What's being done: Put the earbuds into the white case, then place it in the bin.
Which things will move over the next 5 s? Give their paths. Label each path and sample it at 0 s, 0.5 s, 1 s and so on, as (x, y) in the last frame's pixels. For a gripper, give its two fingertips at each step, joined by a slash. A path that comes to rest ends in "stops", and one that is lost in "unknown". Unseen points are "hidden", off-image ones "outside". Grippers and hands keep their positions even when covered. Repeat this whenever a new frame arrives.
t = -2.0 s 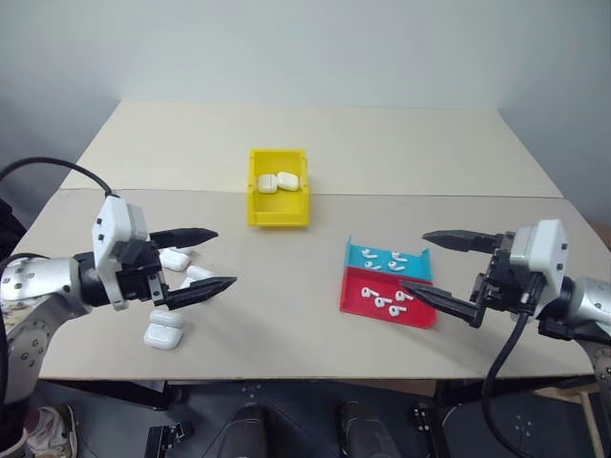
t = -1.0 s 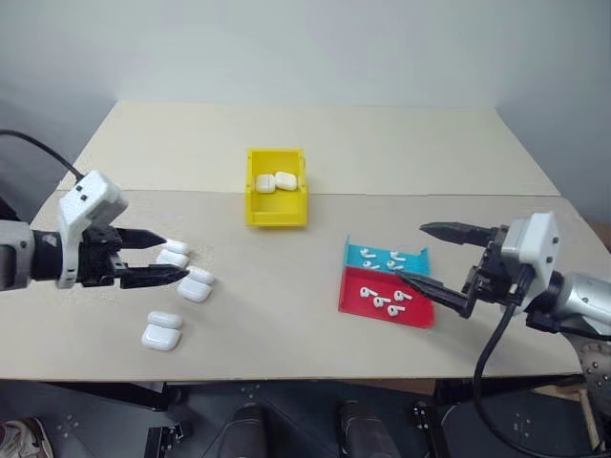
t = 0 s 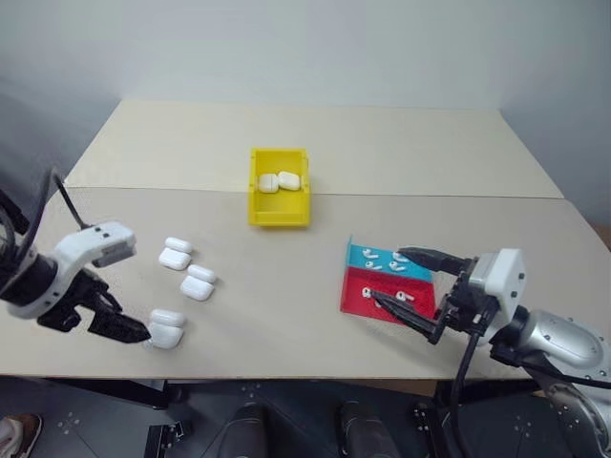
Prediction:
white earbud case: (163, 330) (163, 330) (164, 329) (169, 325) (173, 318) (178, 311) (180, 308) (180, 308) (180, 308) (181, 309) (189, 312)
left gripper: (122, 310)/(152, 336) (126, 332)/(159, 360) (149, 324)/(172, 344) (158, 330)/(176, 348) (155, 328)/(171, 344) (152, 326)/(165, 340) (142, 325)/(157, 343) (129, 300)/(156, 330) (158, 275)/(175, 288) (172, 293)/(182, 303) (183, 299)/(194, 308)
right gripper: (397, 251)/(369, 292) (384, 256)/(358, 298) (378, 258)/(351, 299) (378, 257)/(351, 298) (376, 257)/(349, 297) (374, 256)/(346, 296) (366, 254)/(339, 294) (366, 253)/(338, 293) stops

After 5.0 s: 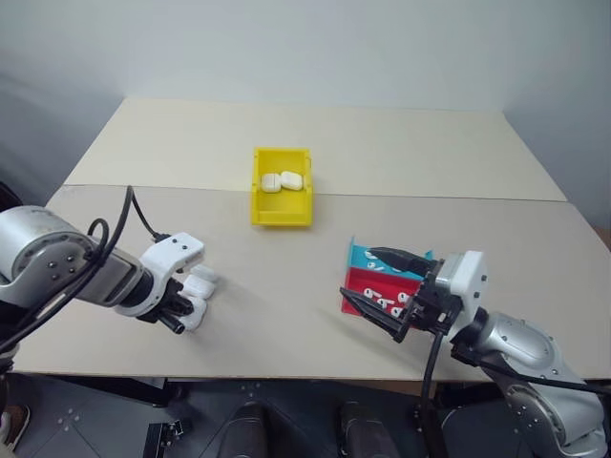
white earbud case: (189, 312) (188, 312) (188, 310) (186, 308) (180, 302) (178, 297) (176, 292) (174, 291) (173, 291) (168, 290) (150, 291)
left gripper: (183, 299)/(194, 308) (181, 298)/(200, 319) (196, 302)/(211, 320) (185, 311)/(198, 329) (171, 300)/(185, 319) (160, 289)/(177, 309) (148, 278)/(169, 299) (160, 282)/(181, 310) (167, 279)/(185, 309) (168, 277)/(185, 308) (146, 279)/(163, 310)
right gripper: (368, 250)/(339, 289) (368, 247)/(338, 286) (365, 239)/(337, 280) (366, 243)/(337, 283) (363, 246)/(335, 286) (361, 249)/(331, 289) (358, 251)/(328, 291) (355, 251)/(325, 291) stops

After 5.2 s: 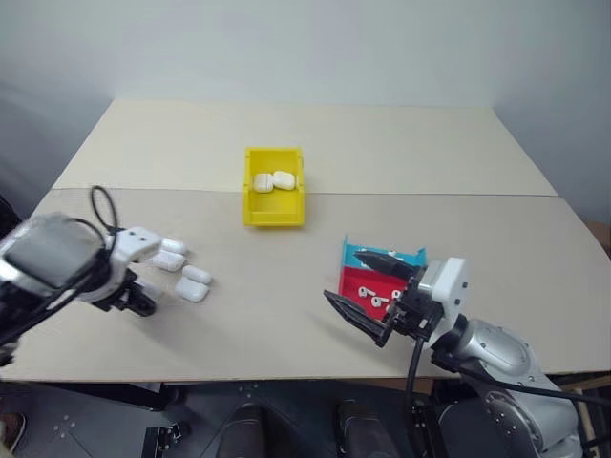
white earbud case: (143, 291) (203, 240) (286, 204) (309, 241) (319, 249) stops
white earbud: hidden hidden (396, 310) (396, 310) (396, 310) (396, 310) (397, 311) (398, 312) (398, 313) (399, 314) (397, 290)
left gripper: (136, 280)/(155, 310) (198, 234)/(222, 260) (283, 198)/(305, 229) (308, 225)/(326, 274) (322, 231)/(335, 283) stops
right gripper: (353, 254)/(323, 292) (380, 243)/(353, 283) (409, 238)/(389, 280) (406, 267)/(405, 307) (396, 288)/(401, 316) (393, 293)/(394, 313) (395, 297)/(396, 316) (397, 302)/(397, 320) (399, 306)/(397, 321) (400, 309)/(397, 321) (398, 283)/(394, 296)

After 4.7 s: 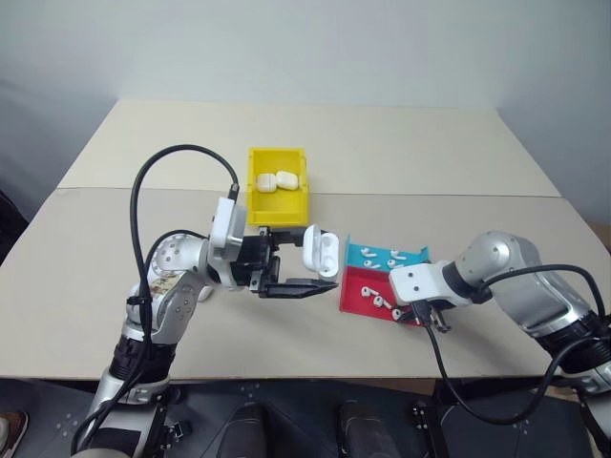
white earbud case: (322, 252) (324, 248) (341, 239) (356, 234) (358, 238) (356, 236) (352, 229) (348, 225) (344, 225) (339, 224) (338, 224)
white earbud: (399, 314) (396, 274) (383, 219) (368, 203) (366, 217) (364, 226) (360, 221) (355, 216) (350, 215) (345, 214) (344, 214)
white earbud: (398, 257) hidden (398, 257) (398, 257) (398, 257) hidden (398, 257) (398, 256) (398, 255) (398, 254) (396, 241)
left gripper: (326, 235)/(339, 284) (327, 230)/(340, 281) (343, 223)/(356, 274) (357, 219)/(371, 271) (359, 223)/(373, 275) (358, 222)/(372, 273) (354, 216)/(369, 266) (349, 212)/(364, 261) (344, 211)/(360, 259) (340, 210)/(356, 257) (339, 211)/(355, 258)
right gripper: (400, 309)/(397, 321) (397, 266)/(392, 280) (384, 212)/(375, 225) (369, 196)/(357, 211) (366, 208)/(356, 224) (367, 208)/(358, 239) (382, 217)/(378, 246) (390, 231)/(390, 252) (392, 239)/(392, 254) (393, 247)/(394, 255) (393, 235)/(393, 246)

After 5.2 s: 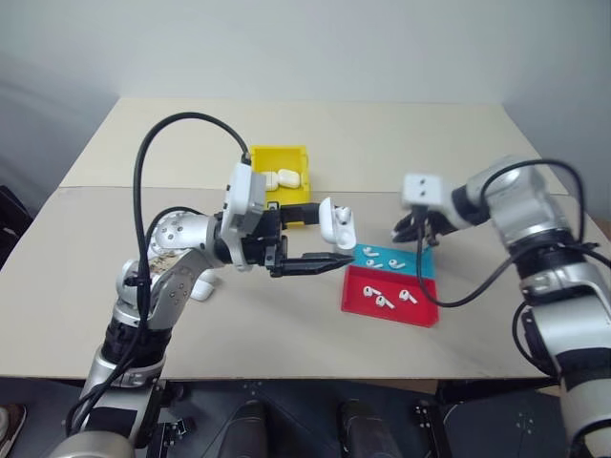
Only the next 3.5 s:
white earbud case: (338, 224) (341, 220) (346, 220) (347, 223) (354, 226) (370, 231) (326, 191) (290, 159)
white earbud: (344, 215) (348, 211) (354, 212) (355, 214) (362, 217) hidden hidden hidden
white earbud: (395, 235) (414, 172) (354, 227) (356, 235) (362, 236) (379, 239) hidden hidden
left gripper: (339, 211)/(355, 259) (343, 208)/(357, 256) (347, 208)/(363, 256) (349, 211)/(364, 257) (356, 214)/(370, 260) (371, 219)/(386, 260) (322, 188)/(343, 209) (283, 163)/(308, 169)
right gripper: (393, 229)/(392, 240) (415, 159)/(409, 172) (359, 208)/(348, 221) (356, 223)/(352, 242) (371, 229)/(369, 241) (325, 219)/(323, 226) (364, 214)/(365, 221) (396, 211)/(399, 217)

